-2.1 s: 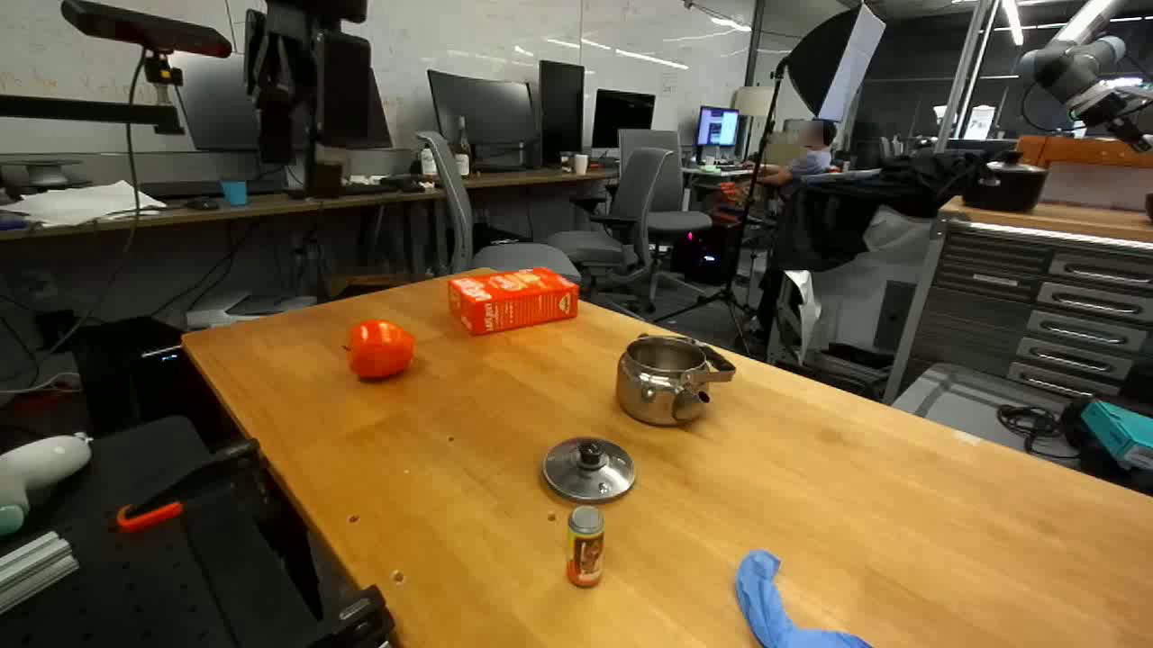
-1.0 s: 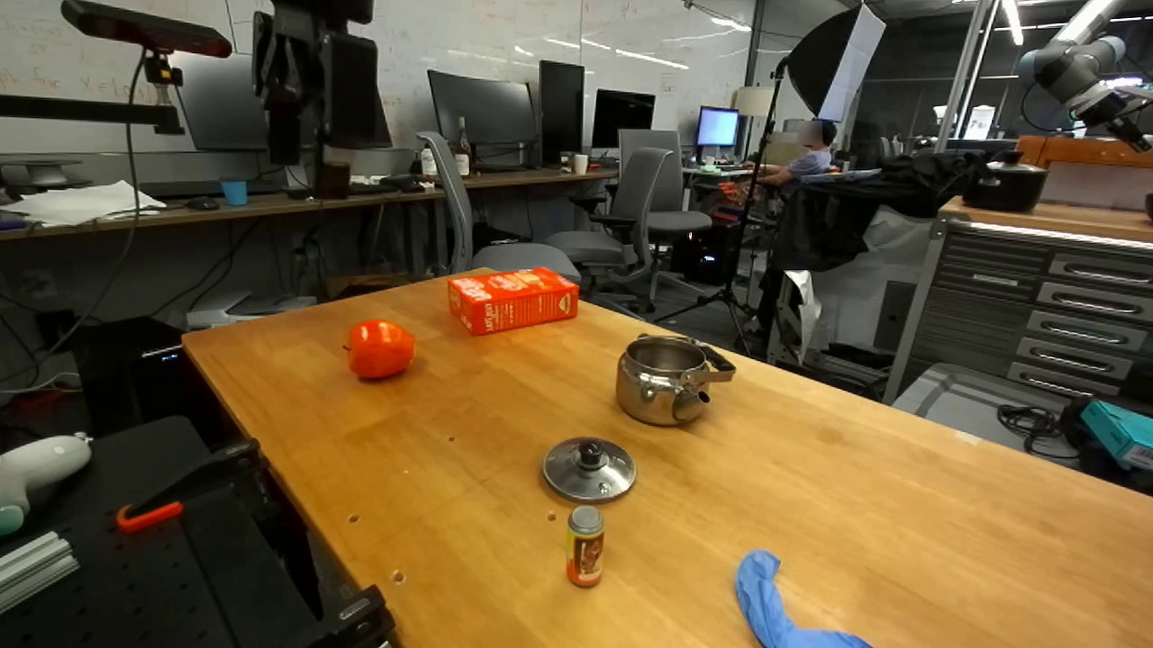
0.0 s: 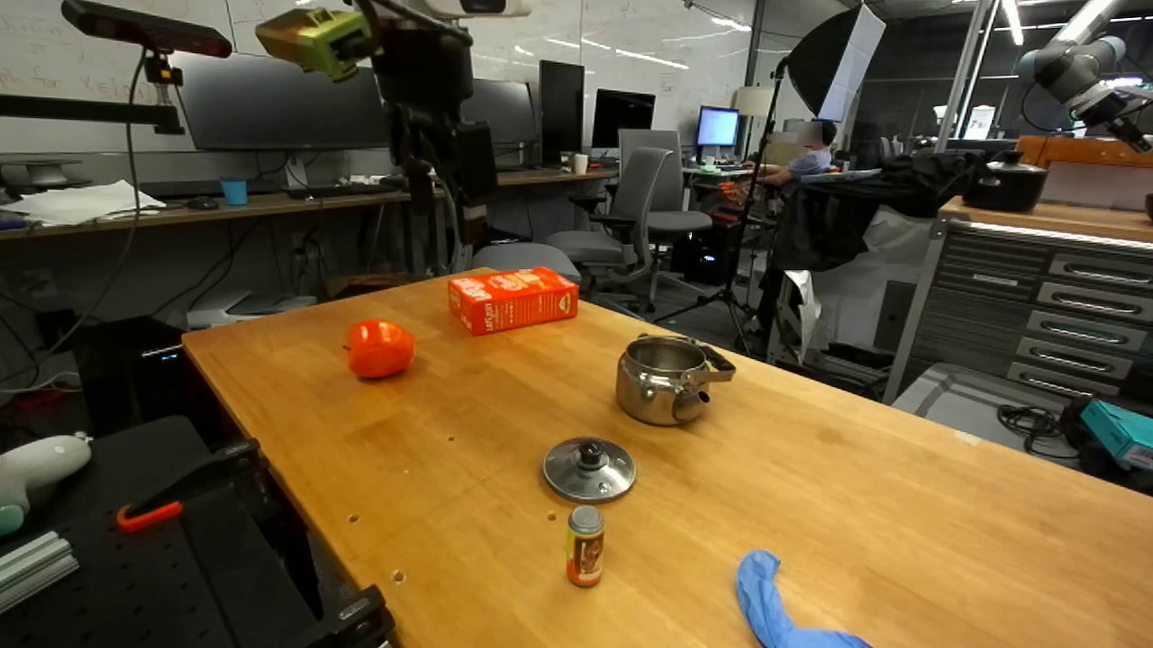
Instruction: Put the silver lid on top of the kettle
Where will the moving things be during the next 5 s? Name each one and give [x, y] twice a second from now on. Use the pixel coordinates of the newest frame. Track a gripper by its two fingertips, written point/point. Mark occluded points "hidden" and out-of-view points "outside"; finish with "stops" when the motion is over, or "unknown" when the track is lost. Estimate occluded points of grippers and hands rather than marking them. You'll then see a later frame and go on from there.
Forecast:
gripper: [471, 240]/[427, 214] [492, 309]/[451, 283] [512, 356]/[475, 325] [542, 372]/[506, 340] [566, 389]/[530, 354] [589, 411]/[554, 371] [589, 434]/[554, 392] [595, 459]/[560, 414] [600, 472]/[568, 426] [596, 464]/[583, 446] [596, 462]/[586, 447]

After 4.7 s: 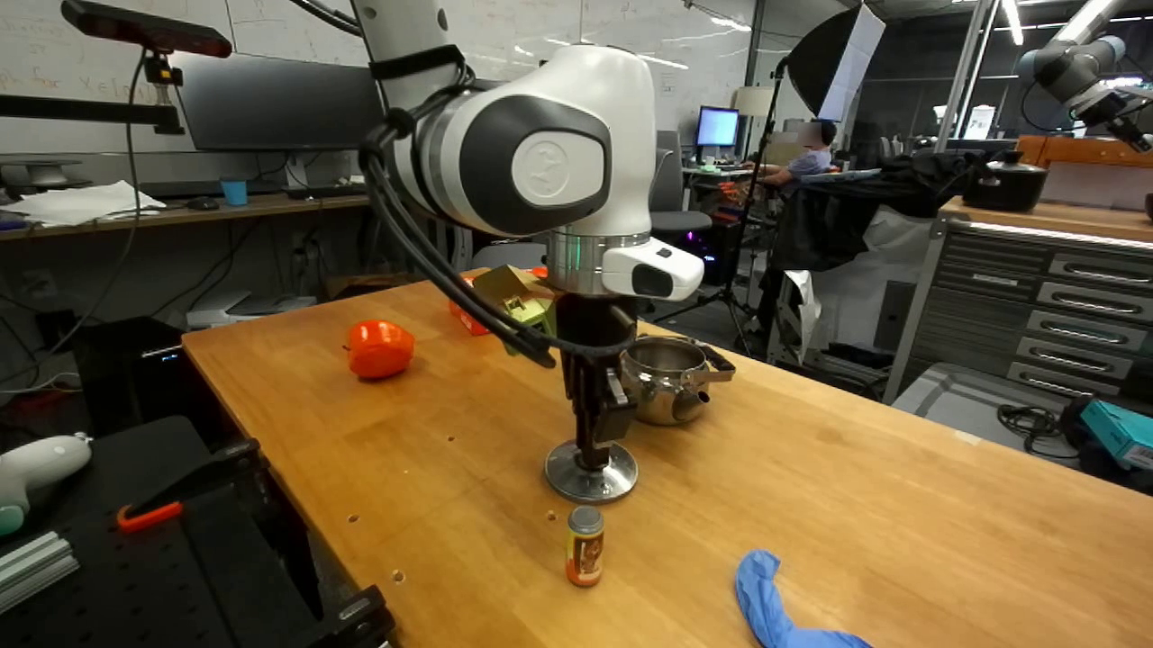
silver lid with black knob: [591, 470] [591, 467] [594, 444] [597, 422] [600, 399] [603, 385] [606, 370] [613, 355] [627, 342] [640, 329] [649, 336]
gripper: [596, 462]/[586, 447] [596, 460]/[586, 445] [597, 439]/[588, 425] [600, 414]/[590, 401] [607, 391]/[596, 380] [611, 373]/[599, 363] [611, 359]/[599, 349] [615, 345]/[604, 335] [622, 337]/[613, 327] [640, 322]/[633, 313] [655, 324]/[649, 315]

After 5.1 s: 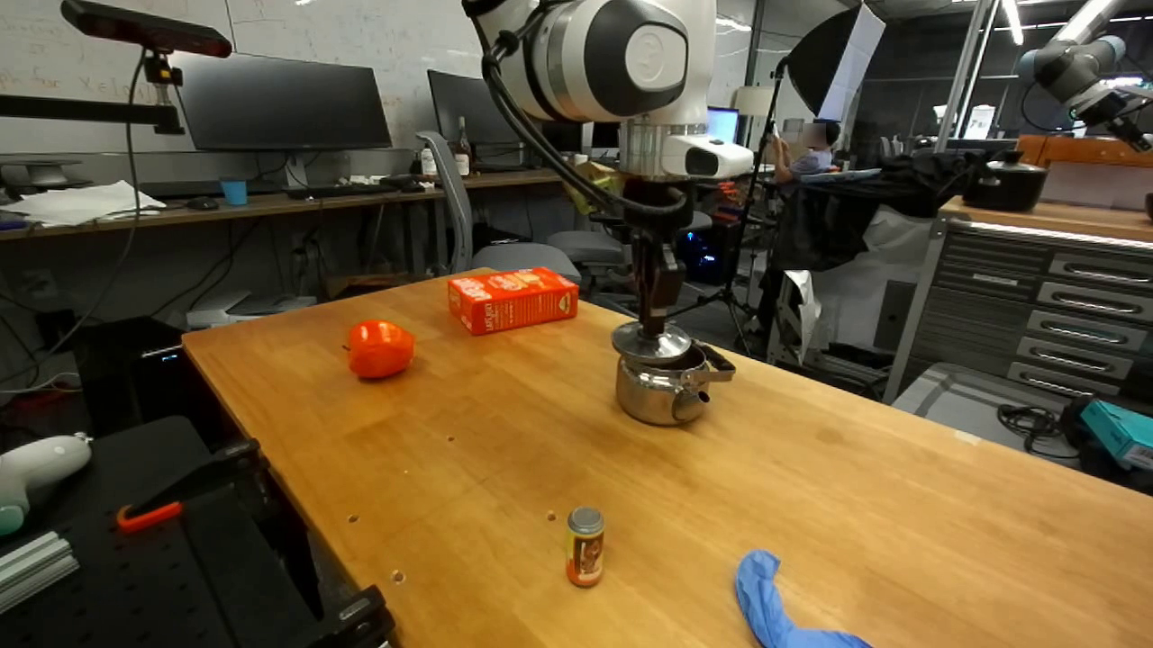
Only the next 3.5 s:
gripper: [654, 332]/[648, 323] [661, 337]/[655, 328] [665, 336]/[659, 327] [672, 347]/[666, 338] [669, 350]/[660, 337] [653, 297]/[631, 271] [607, 237]/[577, 210] [577, 209]/[534, 183]

